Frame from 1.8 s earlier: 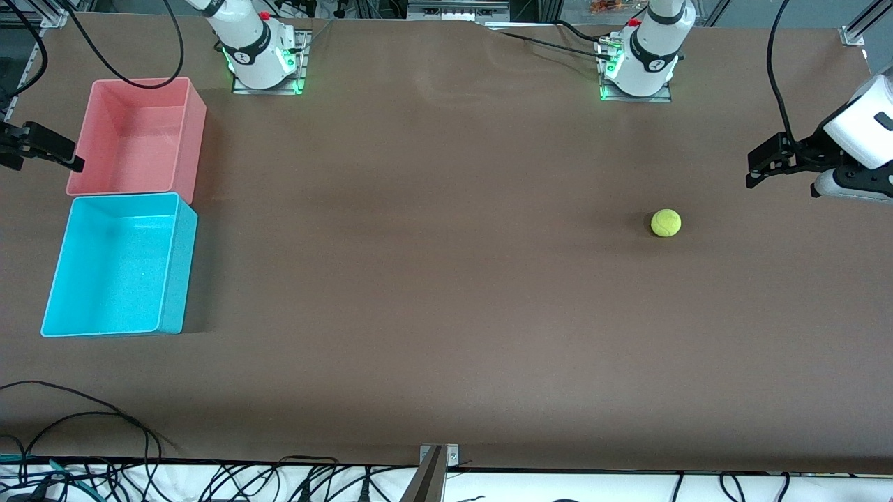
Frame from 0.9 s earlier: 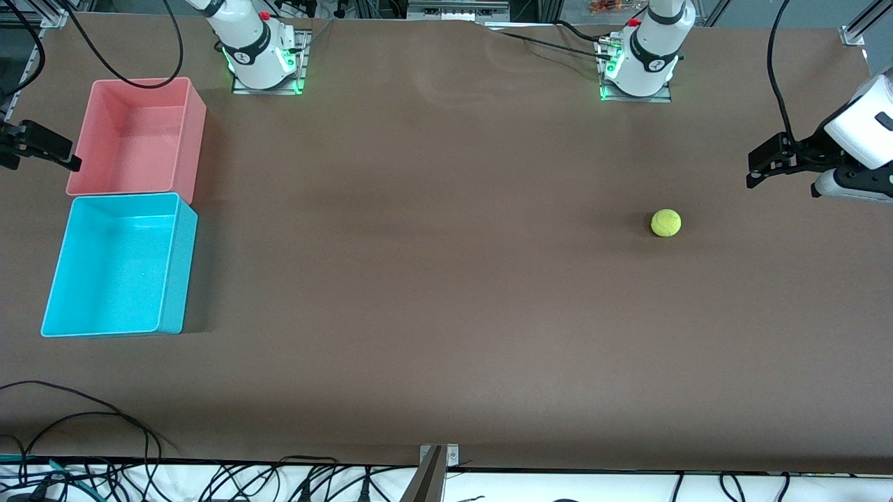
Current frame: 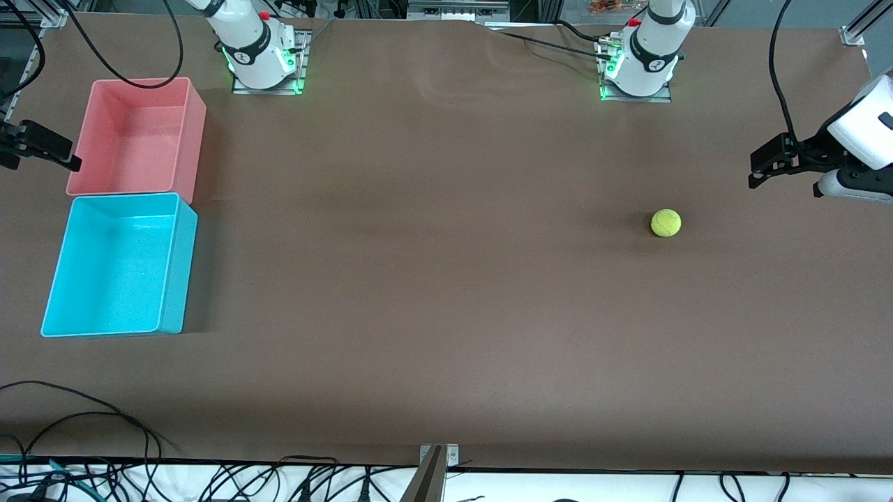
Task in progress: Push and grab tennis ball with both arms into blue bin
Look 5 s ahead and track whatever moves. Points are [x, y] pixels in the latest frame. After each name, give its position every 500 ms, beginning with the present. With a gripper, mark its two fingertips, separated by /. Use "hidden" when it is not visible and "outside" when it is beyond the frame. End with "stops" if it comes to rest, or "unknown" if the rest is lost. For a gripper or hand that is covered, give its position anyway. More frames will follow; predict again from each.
robot's left gripper: [752, 182]/[811, 191] [751, 181]/[810, 189] [751, 179]/[810, 188] [750, 180]/[809, 188] [750, 180]/[809, 188] [750, 180]/[808, 188] [749, 180]/[807, 189] [752, 189]/[795, 195] [789, 188]/[791, 188] [796, 190]/[797, 189] [775, 203]/[775, 203]

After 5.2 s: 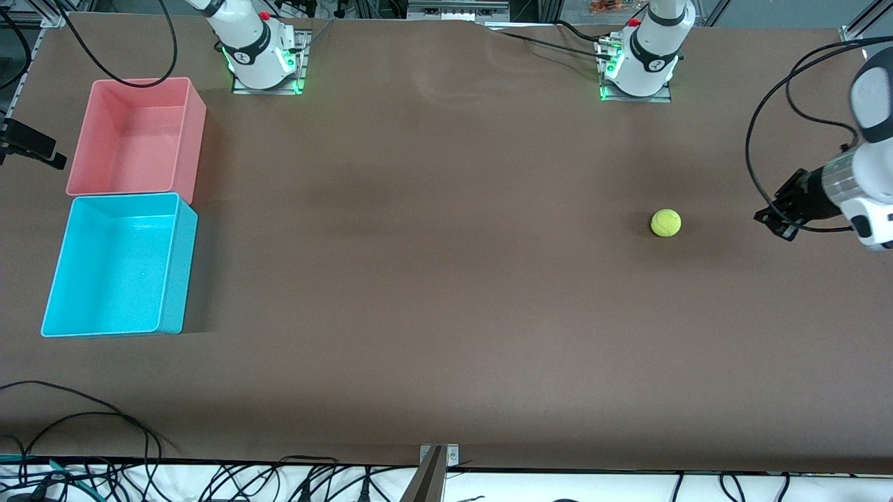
yellow tennis ball: [666, 223] [666, 223] [666, 223] [666, 223] [666, 223] [666, 223] [600, 220] [515, 215] [430, 209] [368, 206] [319, 202]
robot's left gripper: [756, 218]/[757, 217] [730, 221]/[730, 220] [710, 222]/[710, 222] [694, 230]/[694, 229] [700, 229]/[700, 229] [691, 228]/[691, 228] [615, 228]/[615, 228] [577, 221]/[577, 220] [635, 238]/[635, 238] [675, 256]/[685, 240] [688, 257]/[718, 239]
robot's right gripper: [5, 160]/[61, 164] [5, 160]/[62, 164] [7, 160]/[63, 164] [7, 160]/[63, 164] [7, 160]/[63, 164] [7, 160]/[63, 164] [7, 160]/[63, 163] [7, 159]/[63, 163] outside/[52, 162] [39, 155]/[92, 155] [104, 138]/[154, 132]

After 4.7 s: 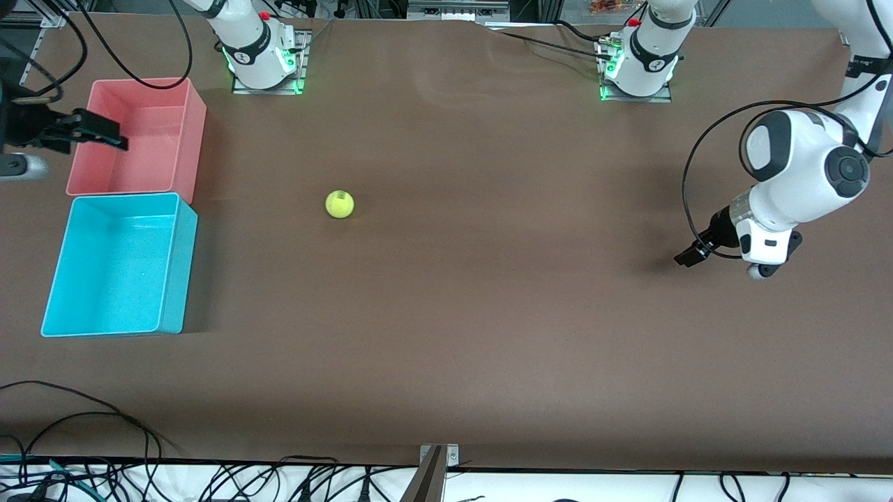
yellow tennis ball: [339, 204] [300, 201] [265, 199] [248, 204] [241, 207] [239, 209] [239, 209] [239, 209] [237, 210] [232, 212] [208, 217]
robot's left gripper: [678, 259]/[698, 239] [698, 258]/[733, 247] [715, 248]/[758, 249] [728, 241]/[779, 255] [713, 229]/[768, 248] [718, 198]/[771, 218] stops
robot's right gripper: [72, 148]/[124, 145] [132, 137]/[177, 132] [172, 149]/[212, 145] [192, 170]/[229, 166] [202, 201]/[238, 197] [203, 206]/[240, 203] [206, 206]/[243, 204] [213, 210]/[249, 207] [224, 213]/[252, 211] [223, 218]/[248, 216] [195, 213]/[222, 210]

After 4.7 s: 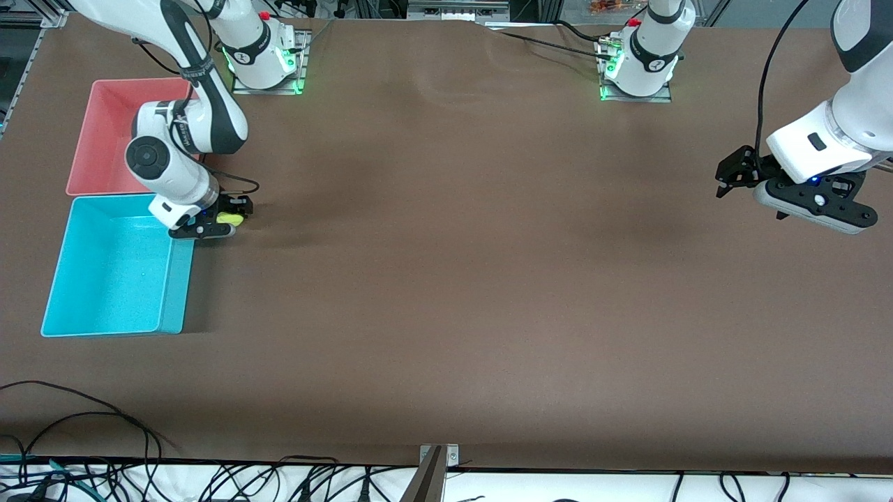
yellow tennis ball: [230, 213] [198, 218] [165, 223] [143, 228] [156, 229] stops
robot's right gripper: [218, 217]/[243, 216] [176, 211]/[203, 207] [125, 215]/[151, 206] [142, 234]/[161, 223] [136, 239]/[164, 222] [133, 236]/[160, 219] [117, 228]/[147, 216] [118, 235]/[166, 230] [80, 229]/[132, 230] [46, 214]/[101, 218] [55, 199]/[105, 206]

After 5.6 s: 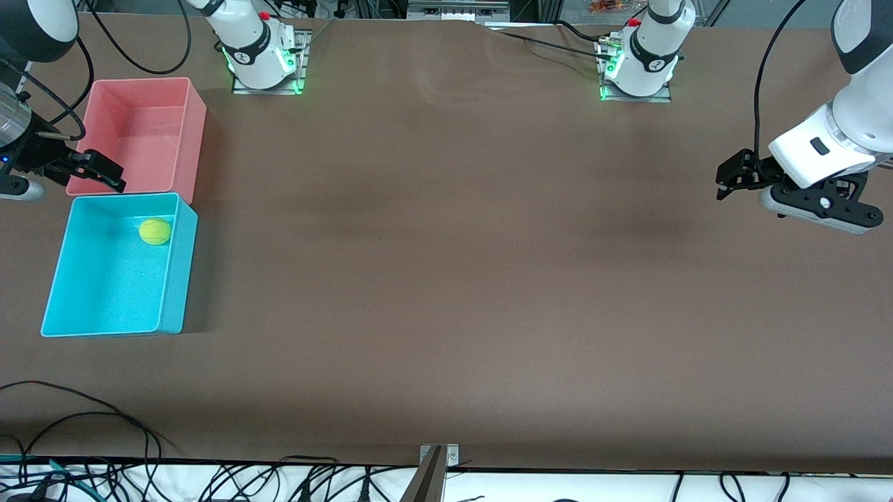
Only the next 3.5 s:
robot's right gripper: [69, 182]/[120, 188] [46, 166]/[101, 173] [66, 172]/[122, 176] [62, 180]/[118, 184] [71, 180]/[123, 186] [82, 176]/[132, 183] [77, 174]/[128, 181] unknown

